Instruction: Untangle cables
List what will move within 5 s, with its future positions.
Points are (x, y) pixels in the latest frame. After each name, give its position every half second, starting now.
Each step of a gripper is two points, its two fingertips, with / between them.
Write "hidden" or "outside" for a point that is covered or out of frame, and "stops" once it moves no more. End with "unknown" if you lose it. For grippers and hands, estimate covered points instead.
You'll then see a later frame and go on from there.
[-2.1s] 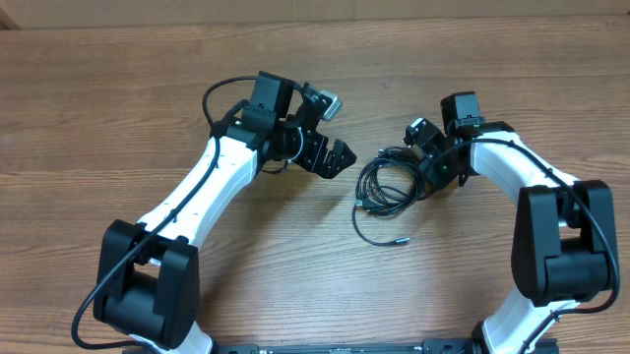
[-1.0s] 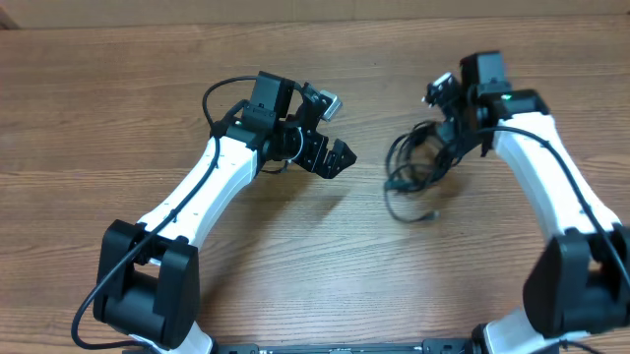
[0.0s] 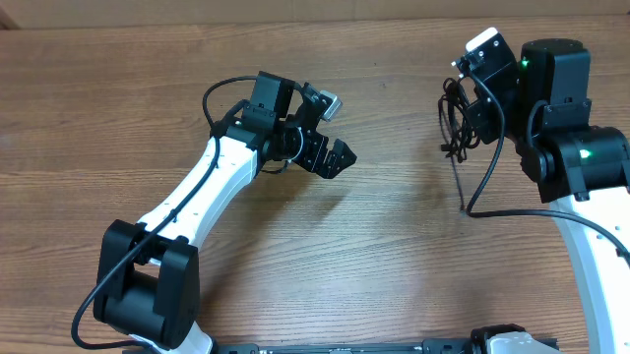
black cable with silver plug: (457, 124) (442, 131) (425, 136) (405, 139) (401, 141) (389, 140) (375, 139) (354, 156) (348, 164) (348, 159) (345, 156)
black cable with black plug: (456, 119) (441, 125) (422, 129) (399, 133) (395, 136) (383, 136) (367, 137) (344, 155) (334, 163) (334, 157) (330, 153)
robot's left gripper: (322, 140)/(355, 159) (323, 141)/(357, 155) (361, 132)/(388, 151) (360, 133)/(393, 146) (354, 129)/(390, 136) (351, 128)/(390, 130) (326, 142)/(369, 139) (281, 148)/(328, 143) (279, 147)/(326, 142) (279, 147)/(326, 142) (276, 141)/(322, 133)
robot's right gripper: (481, 86)/(481, 86) (465, 89)/(465, 89) (437, 99)/(437, 99) (415, 98)/(415, 98) (408, 101)/(408, 101) (400, 105)/(400, 105) (399, 103)/(399, 103) (439, 88)/(439, 88) (457, 108)/(457, 108) (410, 129)/(426, 126) (376, 117)/(409, 133)

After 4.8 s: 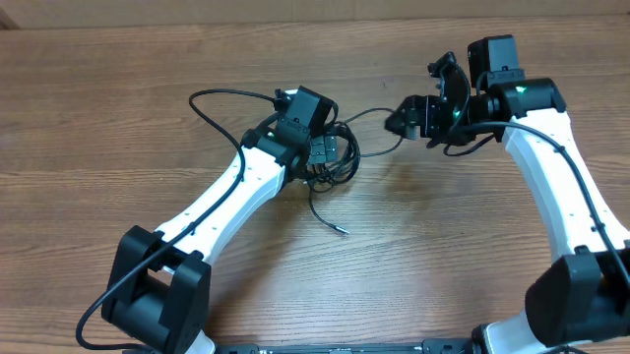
black cable with silver plug: (346, 159) (343, 154) (338, 156) (334, 154) (337, 150) (342, 147) (343, 147) (365, 142) (390, 135) (405, 129) (412, 124)
black cable with black plug: (333, 157) (328, 151) (325, 152) (320, 150) (323, 148) (329, 147) (332, 149) (350, 145) (365, 142) (373, 140) (377, 138)
robot's left gripper: (276, 145)/(323, 139) (279, 141)/(325, 133) (277, 141)/(323, 132) (266, 140)/(311, 130) (271, 145)/(315, 129) (287, 150)/(328, 129) (289, 151)/(330, 131) (273, 156)/(315, 139) (274, 170)/(315, 155) stops
robot's right gripper: (386, 126)/(422, 132) (373, 117)/(397, 138) (369, 133)/(391, 158) (367, 130)/(392, 159) (368, 134)/(390, 159) (366, 132)/(386, 154) (383, 141)/(383, 141) (409, 133)/(409, 133) (450, 130)/(450, 130) (482, 123)/(482, 123) (487, 107)/(487, 107)

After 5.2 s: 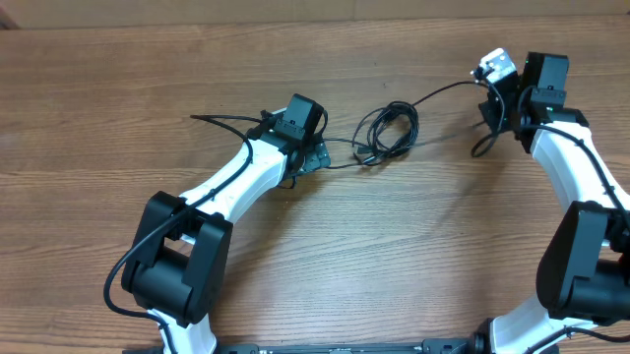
black cable with silver plug: (412, 123) (439, 110) (441, 104) (441, 102) (441, 102) (441, 102) (441, 102) (440, 102) (435, 102) (433, 100) (441, 89)
black cable with black plug: (377, 138) (395, 145) (393, 145) (393, 145) (393, 146) (393, 146) (392, 145) (390, 143) (385, 143) (384, 141) (397, 127)
robot's left gripper: (274, 170)/(315, 155) (272, 171)/(313, 156) (272, 171)/(313, 157) (291, 165)/(333, 171) (326, 183)/(350, 212) (320, 208)/(337, 241) (333, 171)/(354, 206) (307, 136)/(343, 160) (297, 136)/(335, 157) stops
robot's right gripper: (498, 94)/(498, 94) (565, 27)/(565, 27) (496, 100)/(534, 65) (442, 127)/(480, 105) (429, 121)/(467, 113) (429, 123)/(466, 126) (434, 131)/(469, 135) (411, 148)/(449, 144) (416, 145)/(436, 141) (424, 140)/(425, 140) (446, 112)/(447, 112)

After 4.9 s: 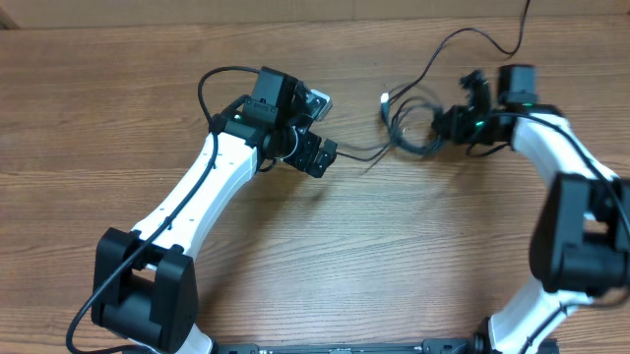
black cable with silver plug: (439, 92) (447, 76) (457, 70) (489, 62) (464, 68) (385, 111) (344, 140) (334, 155) (331, 157) (327, 157) (326, 157)
black cable with black plug: (395, 134) (408, 101) (421, 97) (450, 88) (423, 110) (355, 163) (317, 201) (304, 218) stops
robot's left gripper: (296, 137)/(334, 157) (334, 129)/(365, 150) (370, 132)/(379, 165) (372, 129)/(376, 171) (334, 100)/(353, 153) (283, 107)/(320, 147) (290, 114)/(320, 160) (299, 131)/(327, 172) (289, 167)/(317, 204) (283, 160)/(305, 189) (292, 170)/(293, 171)
robot's right gripper: (439, 123)/(440, 124) (449, 95)/(449, 95) (463, 89)/(463, 89) (502, 84)/(503, 84) (473, 83)/(474, 83) (382, 119)/(382, 119) (347, 144)/(347, 143) (325, 162)/(325, 162) stops

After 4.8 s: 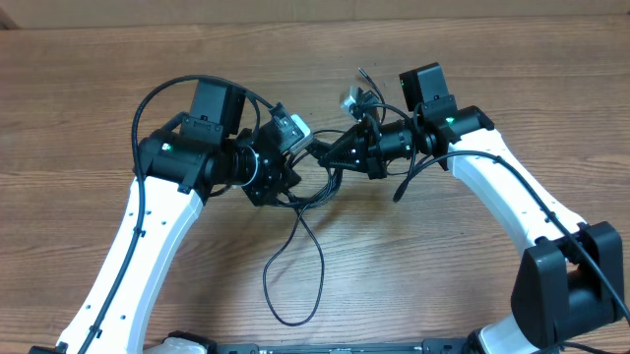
black cable with silver plug: (327, 157) (324, 156) (320, 142) (316, 128) (309, 126) (310, 128) (314, 128) (316, 128) (313, 130) stops
black cable with black plug: (302, 219) (300, 212) (306, 192) (311, 171) (318, 164) (321, 166) (325, 168) (328, 171) (323, 176) (321, 171) (325, 162)
robot's left gripper: (287, 164)/(299, 180) (291, 165)/(292, 166) (291, 157)/(291, 157) (283, 131)/(284, 132) (284, 131)/(284, 131) (290, 136)/(290, 136) (297, 134)/(298, 134) (296, 132)/(296, 132) (279, 127)/(279, 127) (268, 134)/(268, 134) (268, 134)/(269, 134)
robot's right gripper: (323, 159)/(323, 159) (323, 163)/(324, 154) (342, 141)/(360, 121) (347, 136)/(376, 136) (318, 133)/(335, 126) (315, 134)/(333, 127) (327, 128)/(335, 125) (331, 130)/(331, 130) (327, 140)/(327, 140) (324, 140)/(324, 140) (333, 132)/(333, 132)

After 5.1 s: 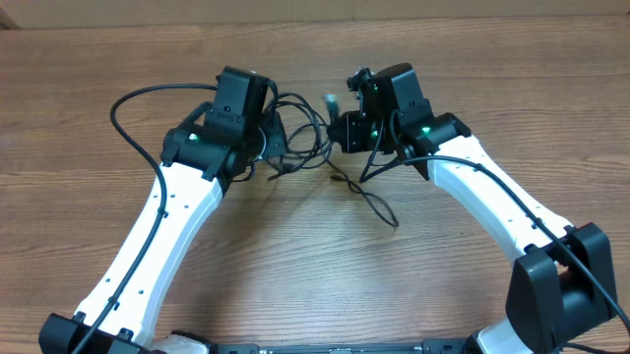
black cable with silver plug: (312, 126) (295, 127) (299, 128) (303, 128) (298, 126) (304, 122) (321, 120) (316, 117) (309, 115) (305, 106) (305, 106)
black cable with black plug: (326, 160) (310, 163) (317, 164) (324, 166) (319, 161) (324, 155) (341, 151) (337, 142) (330, 135) (326, 130) (328, 130)
robot's left gripper: (267, 134)/(268, 134) (261, 133)/(261, 133) (295, 127)/(295, 127) (304, 132)/(304, 132) (258, 128)/(258, 128) (298, 121)/(299, 121) (300, 122)/(300, 122) (285, 114)/(285, 114) (278, 116)/(279, 116) (277, 102)/(277, 102) (288, 105)/(289, 105)
robot's right gripper: (334, 131)/(340, 130) (333, 130)/(364, 130) (332, 136)/(369, 134) (331, 137)/(369, 133) (331, 137)/(370, 133) (328, 130)/(368, 125) (337, 133)/(378, 129) (349, 133)/(391, 132) (331, 133)/(367, 129) (312, 147)/(344, 139) (309, 135)/(342, 127)

